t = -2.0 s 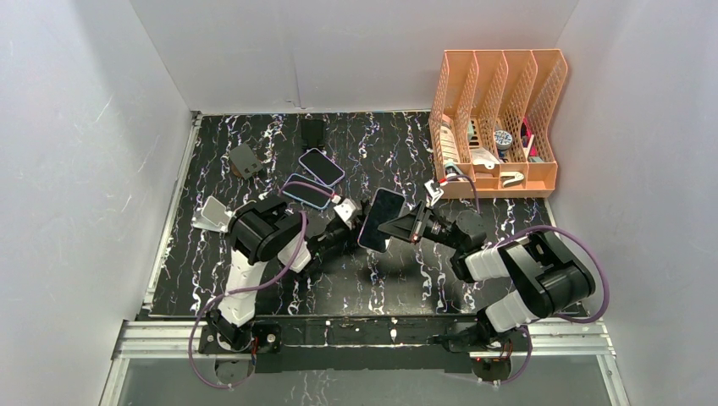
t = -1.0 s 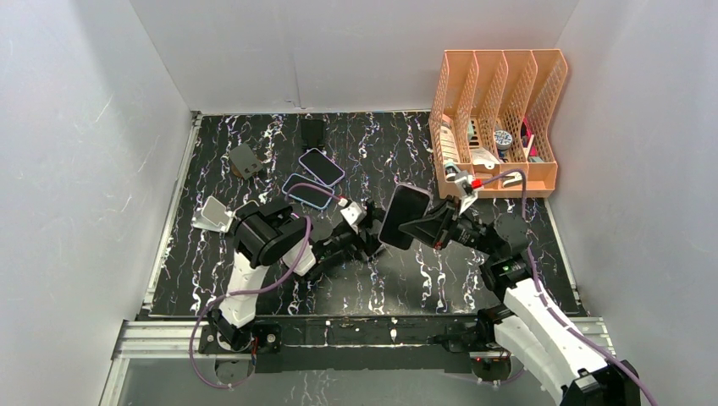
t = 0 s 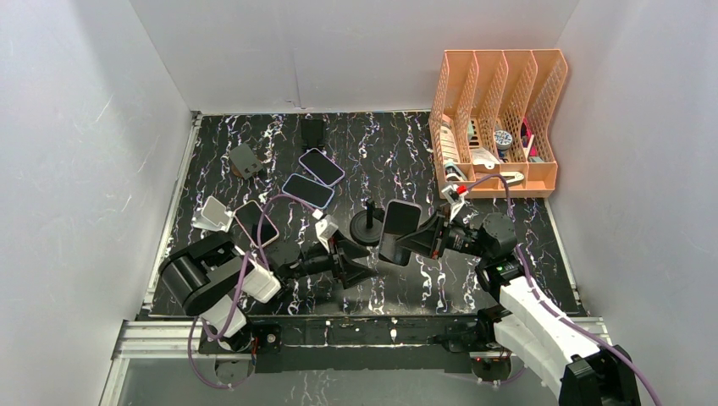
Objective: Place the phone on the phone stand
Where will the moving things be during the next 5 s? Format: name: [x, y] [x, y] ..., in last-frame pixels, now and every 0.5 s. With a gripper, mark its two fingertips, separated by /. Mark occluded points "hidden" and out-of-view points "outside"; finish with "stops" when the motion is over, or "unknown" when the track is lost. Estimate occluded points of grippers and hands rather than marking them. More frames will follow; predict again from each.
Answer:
black phone with pale rim: [398, 232] [393, 238] [388, 244] [389, 248] [389, 253] [396, 250] [406, 238] [411, 222] [406, 213] [398, 210] [394, 209]
robot's left gripper: [370, 253]/[377, 271] [375, 250]/[383, 269] [385, 238]/[391, 259] [392, 261]/[392, 263] [392, 267]/[392, 269] [392, 268]/[392, 270] [363, 227]/[371, 246] [360, 226]/[373, 243] [371, 212]/[384, 228] [378, 215]/[381, 219] [378, 219]/[381, 222]
robot's right gripper: [395, 240]/[396, 239] [389, 246]/[389, 245] [385, 253]/[385, 252] [386, 255]/[386, 253] [383, 232]/[384, 227] [381, 239]/[382, 237] [415, 213]/[416, 212] [413, 192]/[413, 192] [407, 189]/[407, 189] [400, 191]/[400, 191] [390, 191]/[390, 191]

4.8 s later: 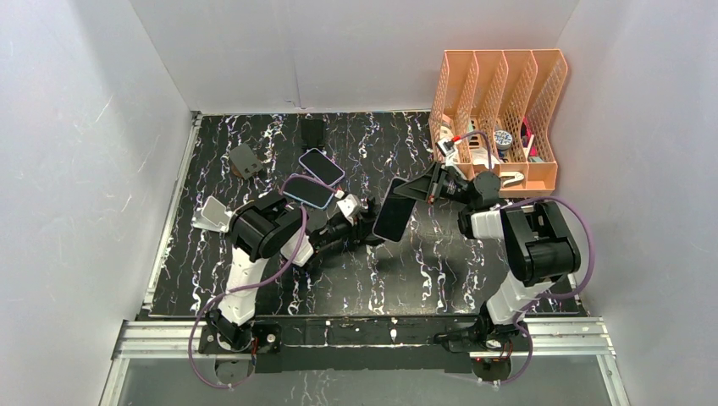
black phone with pale rim: [395, 209] [392, 209] [389, 210] [388, 209] [387, 209] [389, 207] [393, 205] [396, 203] [400, 204] [407, 206] [422, 228]
black round-base phone stand: [371, 222] [371, 222] [371, 222] [372, 222] [372, 222] [375, 222] [379, 221] [383, 221] [386, 223] [391, 227] [403, 245]
robot's left gripper: [378, 218]/[381, 221] [378, 219]/[381, 222] [379, 217]/[383, 220] [379, 216]/[383, 218] [382, 213]/[386, 215] [384, 209]/[388, 211] [389, 210]/[392, 214] [392, 214]/[395, 218] [391, 215]/[394, 219] [394, 221]/[397, 225] [408, 244]/[410, 249]
robot's right gripper: [393, 189]/[393, 189] [386, 189]/[385, 189] [378, 185]/[378, 185] [377, 182]/[377, 183] [386, 180]/[387, 180] [386, 170]/[387, 170] [386, 171]/[387, 171] [386, 175]/[386, 175] [388, 175]/[389, 175] [398, 177]/[402, 175] [402, 181]/[411, 179]

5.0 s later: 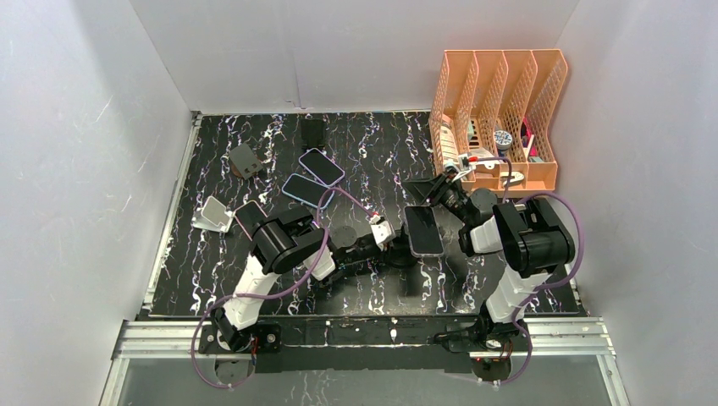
black phone with pale rim: [423, 230] [418, 230] [413, 229] [411, 234] [410, 234] [413, 228] [416, 220] [423, 202] stops
black round-base phone stand: [404, 247] [399, 247] [395, 245] [394, 245] [393, 244] [395, 239] [397, 233] [402, 217] stops
robot's left gripper: [408, 245]/[410, 249] [404, 242]/[405, 247] [398, 240]/[400, 245] [398, 240]/[400, 245] [399, 240]/[400, 245] [399, 240]/[400, 244] [402, 222]/[404, 227] [404, 201]/[415, 225] [364, 218]/[380, 240] [289, 142]/[316, 148] [290, 125]/[306, 133]
robot's right gripper: [403, 181]/[411, 179] [408, 187]/[412, 183] [418, 202]/[419, 203] [408, 203]/[408, 203] [411, 206]/[411, 205] [414, 209]/[422, 189] [432, 189]/[454, 167] [432, 189]/[454, 167] [402, 149]/[424, 118] [309, 79]/[331, 57] [333, 103]/[355, 85]

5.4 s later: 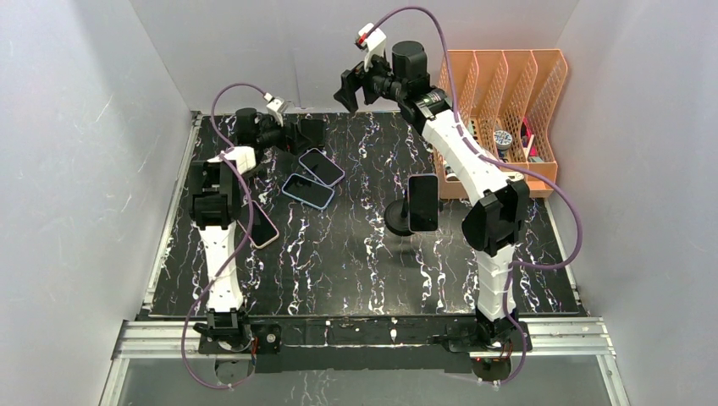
small black folding stand: [313, 133] [316, 133] [318, 133] [327, 136] [344, 143] [350, 145] stops
robot's left gripper: [298, 134]/[312, 142] [300, 125]/[305, 129] [305, 128]/[306, 129] [325, 129]/[326, 129] [341, 140]/[342, 140] [320, 133]/[330, 141] [266, 76]/[295, 88] [263, 113]/[292, 120] [258, 118]/[288, 125] stops
robot's right gripper: [335, 95]/[357, 76] [336, 108]/[357, 90] [338, 110]/[360, 92] [345, 118]/[366, 102] [349, 122]/[369, 105] [337, 111]/[357, 94] [310, 142]/[327, 123] [305, 160]/[321, 141] [306, 174]/[323, 156] [309, 176]/[328, 161] [308, 173]/[328, 158]

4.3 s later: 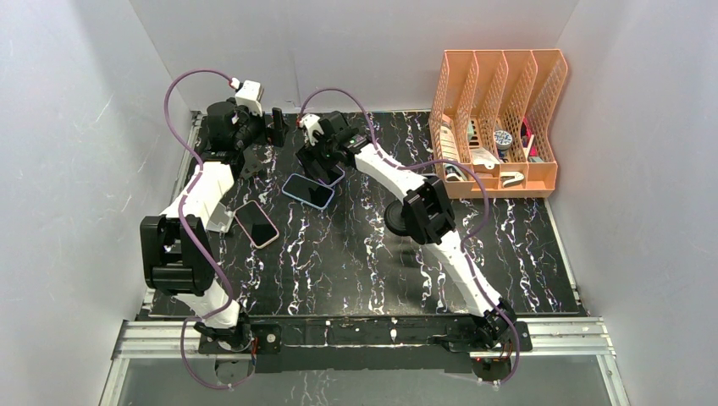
robot's right gripper: [307, 175]/[325, 159] [309, 174]/[329, 160] [308, 173]/[327, 157] [313, 173]/[333, 157] [320, 172]/[340, 158] [323, 172]/[343, 159] [318, 176]/[336, 162] stops

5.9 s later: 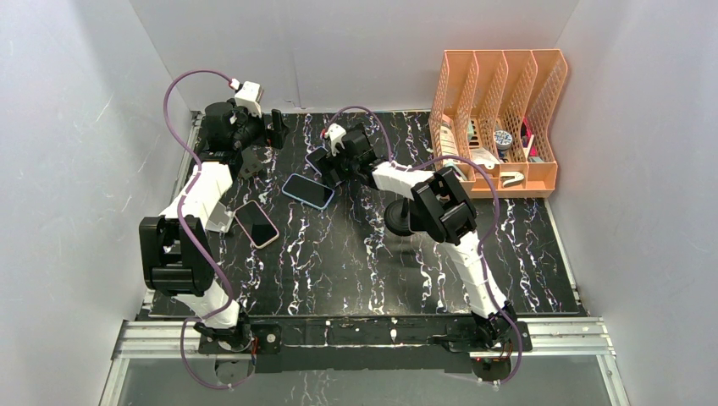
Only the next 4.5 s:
robot's left gripper: [259, 121]/[288, 129] [272, 128]/[297, 132] [295, 156]/[316, 152] [306, 164]/[327, 160] [310, 163]/[329, 157] [311, 163]/[329, 157] [306, 165]/[323, 158] [301, 167]/[319, 159] [308, 169]/[322, 160] [317, 168]/[327, 162]
robot's right gripper: [324, 178]/[344, 164] [327, 178]/[343, 167] [332, 183]/[349, 171] [334, 183]/[351, 172] [332, 183]/[350, 172] [327, 180]/[344, 167] [323, 171]/[340, 158] [312, 159]/[332, 143] [316, 172]/[335, 156] [320, 176]/[340, 160]

